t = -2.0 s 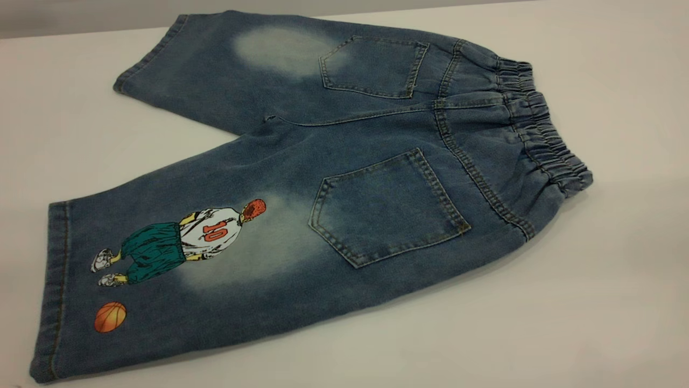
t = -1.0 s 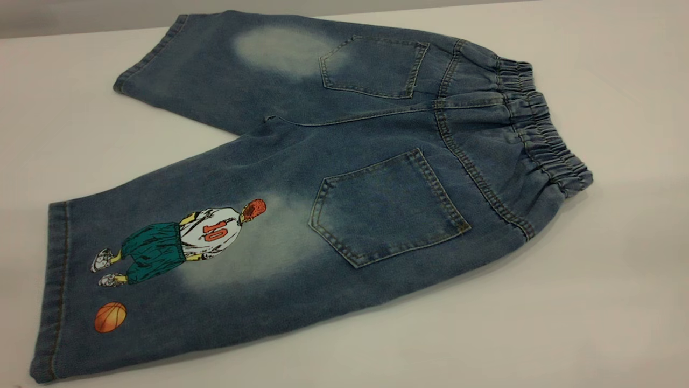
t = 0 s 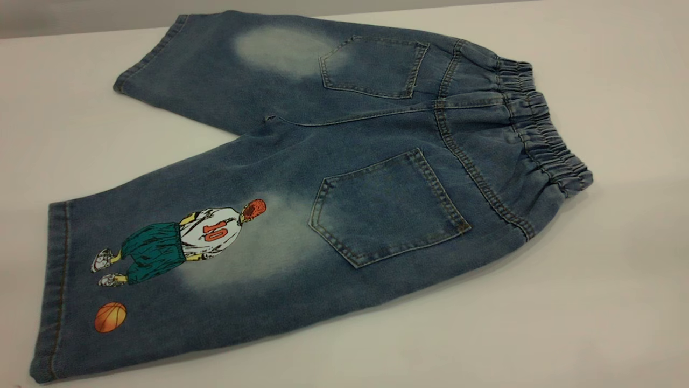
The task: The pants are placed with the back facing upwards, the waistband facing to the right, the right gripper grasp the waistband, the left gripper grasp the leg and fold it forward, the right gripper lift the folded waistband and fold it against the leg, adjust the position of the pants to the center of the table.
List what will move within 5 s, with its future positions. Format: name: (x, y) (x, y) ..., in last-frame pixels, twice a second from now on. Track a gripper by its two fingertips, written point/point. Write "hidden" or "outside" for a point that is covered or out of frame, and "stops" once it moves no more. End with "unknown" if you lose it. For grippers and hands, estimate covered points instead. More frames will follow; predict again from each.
robot's right gripper: outside outside outside (631, 129)/(671, 135) (557, 189)/(590, 197) (573, 164)/(606, 166) (591, 143)/(624, 140) (581, 167)/(611, 169) (571, 177)/(599, 179) (580, 187)/(589, 188) (579, 181)/(581, 181)

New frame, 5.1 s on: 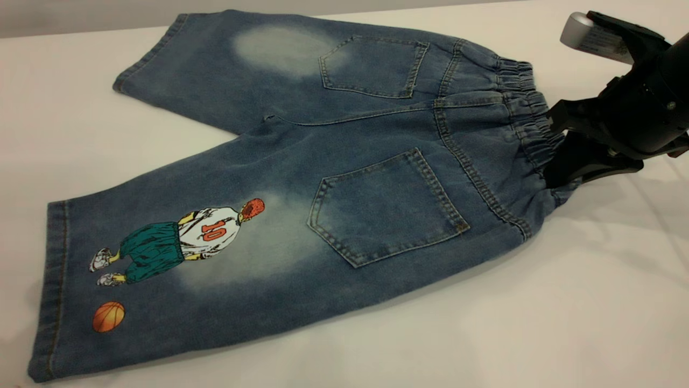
blue denim pants: (312, 185) (310, 184) (310, 184) (310, 184) (307, 183) (306, 183) (305, 183) (305, 183) (303, 183) (298, 177) (291, 154)
robot's left gripper: outside outside outside outside (44, 367)/outside (30, 370)/outside (10, 340)/(26, 371) (24, 350)/(39, 380) (22, 361)/(29, 375) (22, 350)/(23, 353) outside
robot's right gripper: (579, 180)/(581, 181) (566, 167)/(569, 168) (566, 167)/(568, 168) (564, 168)/(567, 168) (562, 168)/(565, 169) (559, 169)/(562, 170) (559, 169)/(562, 170) (559, 169)/(562, 170) (556, 170)/(559, 171) (543, 171)/(546, 172) (543, 106)/(546, 107)

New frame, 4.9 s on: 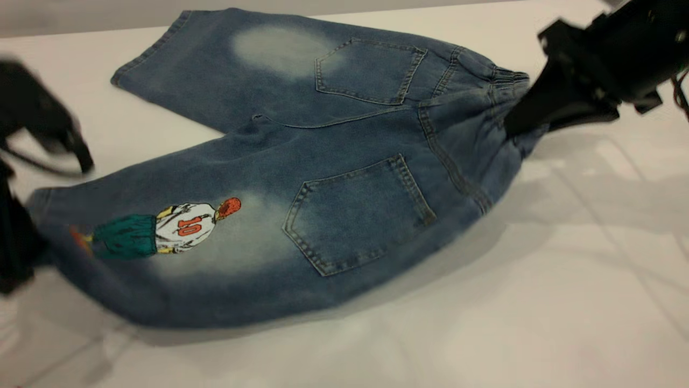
blue denim pants: (293, 170) (286, 102) (280, 73) (290, 68) (300, 62) (310, 56) (308, 57) (307, 58) (302, 64) (299, 71) (299, 71)
robot's left gripper: (4, 251)/(6, 253) outside outside outside outside outside outside outside outside outside/(129, 12) outside/(171, 7)
robot's right gripper: (542, 122)/(545, 123) (531, 84)/(535, 86) (517, 34)/(520, 38) (539, 1)/(542, 6) (550, 3)/(552, 10) (572, 15)/(573, 23) (545, 3)/(547, 11) (545, 0)/(550, 27) outside/(527, 13) (527, 25)/(544, 53) (542, 44)/(567, 63)

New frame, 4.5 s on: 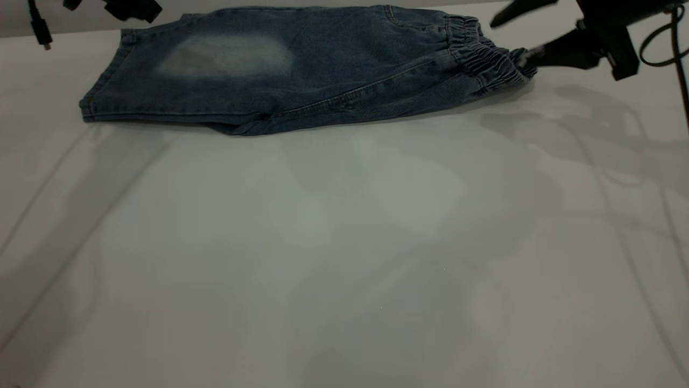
blue denim pants: (299, 71) (299, 71) (299, 71) (299, 71) (299, 71) (296, 71) (283, 67) (282, 68) (319, 84) (325, 85) (335, 89)
robot's left gripper: outside/(128, 13) outside/(173, 8) outside outside outside outside outside (271, 34)/(295, 60) (363, 75)/(387, 101) (288, 52)/(310, 80) (240, 60)/(263, 85)
robot's right gripper: (528, 27)/(546, 55) (541, 45)/(567, 65) (511, 58)/(543, 94) (499, 41)/(523, 81) (513, 46)/(536, 85) (502, 48)/(519, 82) (491, 32)/(494, 40) outside outside outside outside

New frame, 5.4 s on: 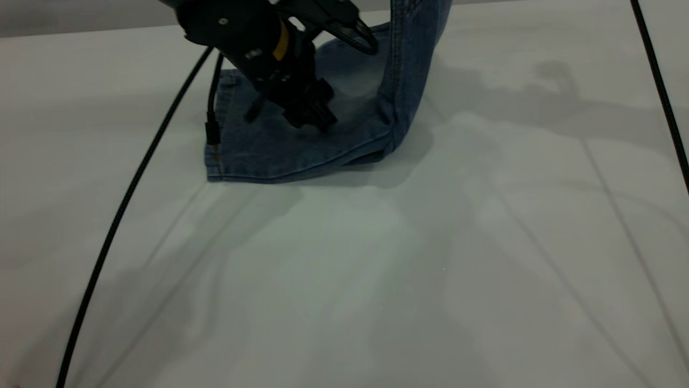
blue denim pants: (344, 92) (360, 97) (354, 101) (311, 120) (305, 129) (298, 139) (295, 143) stops
robot's left gripper: (291, 97)/(313, 121) (286, 48)/(310, 74) outside outside outside outside outside outside outside outside outside
robot's right gripper: outside outside outside outside (250, 5)/(258, 11) outside/(247, 14) outside/(186, 4) (234, 63)/(276, 69) (239, 82)/(280, 76) (269, 29)/(312, 16) (237, 77)/(282, 78)

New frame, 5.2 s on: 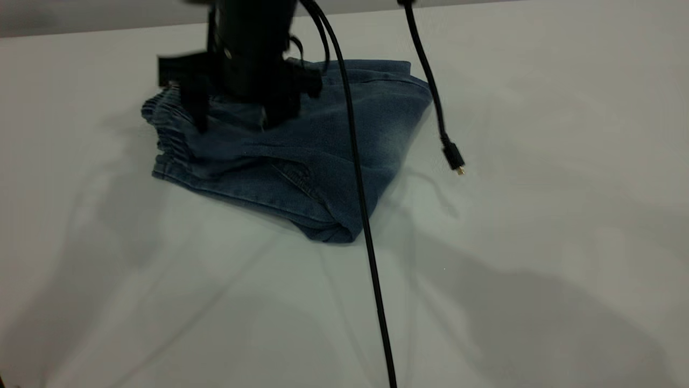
blue denim pants: (295, 144) (302, 149) (328, 167) stops
robot's right gripper: (240, 105)/(283, 107) (265, 143)/(306, 137) (306, 191)/(341, 171) (277, 118)/(314, 100) outside outside outside outside outside outside outside

